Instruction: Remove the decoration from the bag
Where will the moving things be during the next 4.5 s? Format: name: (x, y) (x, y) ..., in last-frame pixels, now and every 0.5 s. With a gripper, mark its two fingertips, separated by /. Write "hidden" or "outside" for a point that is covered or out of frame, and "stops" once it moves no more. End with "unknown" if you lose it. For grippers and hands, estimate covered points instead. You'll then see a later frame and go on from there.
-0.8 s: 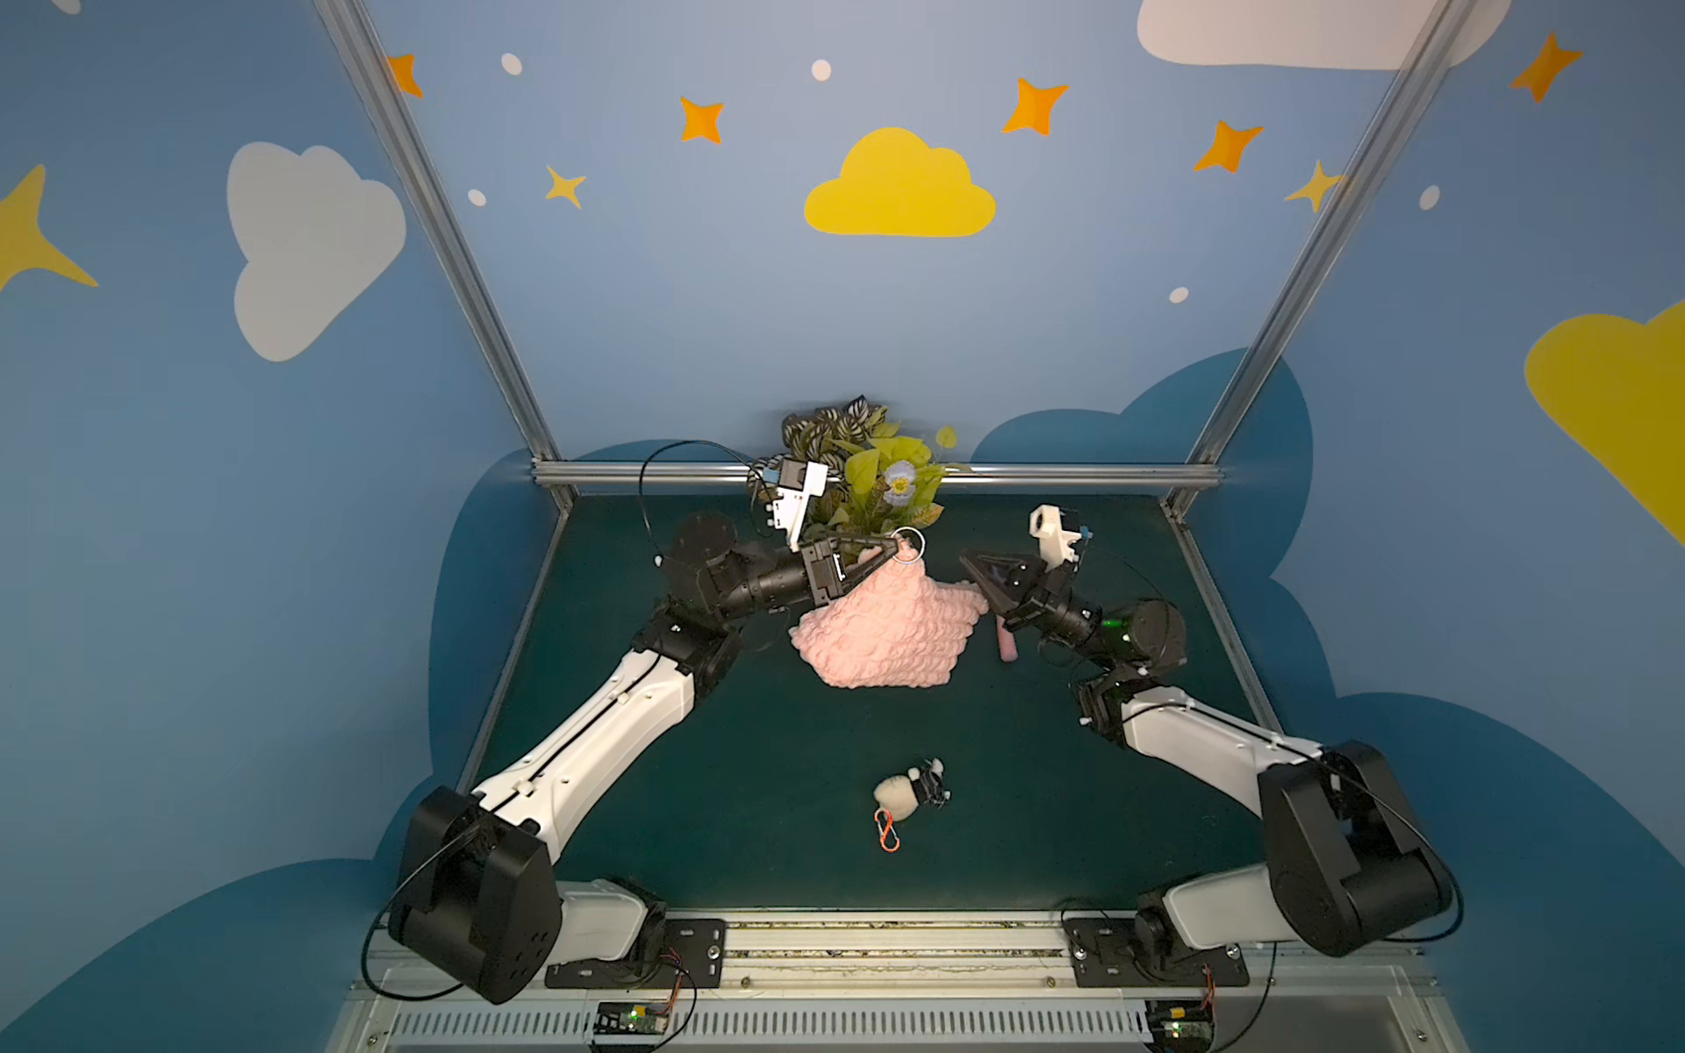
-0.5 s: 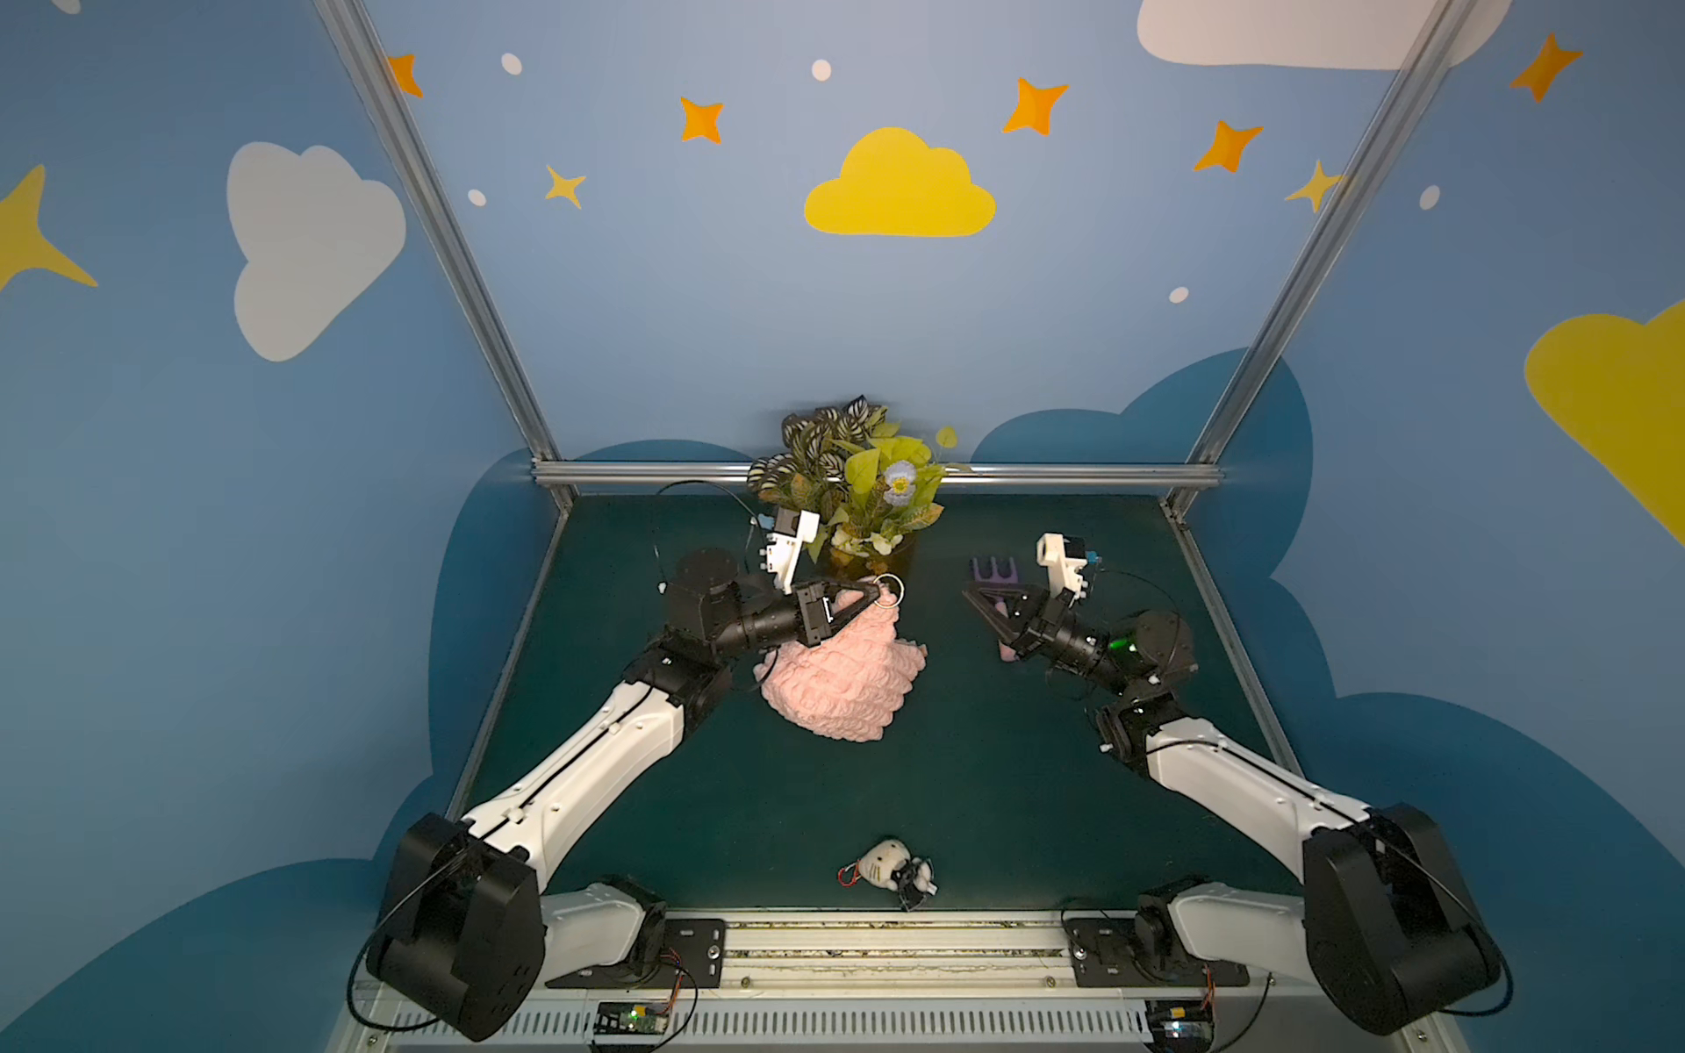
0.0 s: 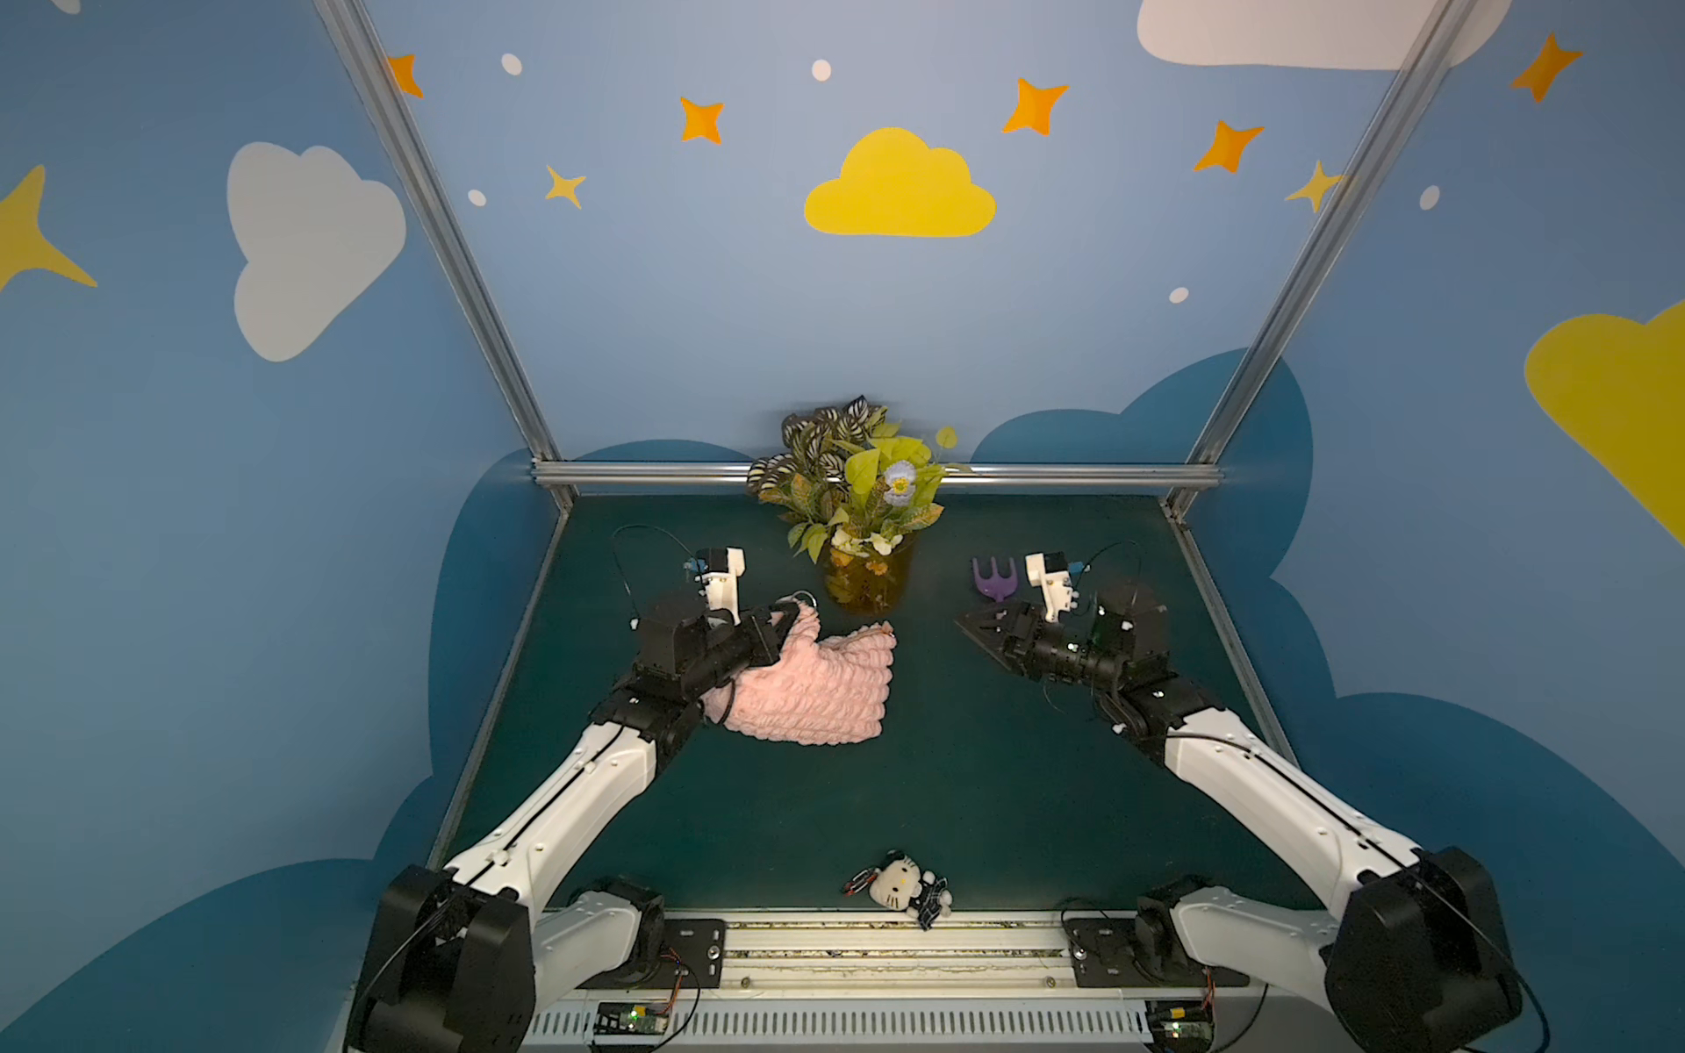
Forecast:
pink puffy bag: (803, 687) (779, 692) (758, 671) stops
black and white plush keychain: (903, 887) (903, 887) (903, 887) (903, 887) (905, 884) (940, 840) (960, 777) (950, 760) stops
left gripper: (800, 613)/(795, 605) (782, 613)/(779, 592) (729, 579)/(721, 550) (735, 586)/(727, 556) (740, 592)/(732, 561) (742, 590)/(734, 558) (750, 603)/(750, 566) (759, 628)/(764, 585) (740, 674)/(737, 630) (732, 677)/(730, 634)
right gripper: (958, 627)/(964, 619) (906, 740)/(914, 719) (906, 853)/(893, 829) (911, 883)/(887, 855) (918, 907)/(884, 876) (953, 853)/(922, 827) (967, 788)/(939, 761) (978, 711)/(967, 675) (1091, 676)/(1096, 647) (1083, 686)/(1089, 657)

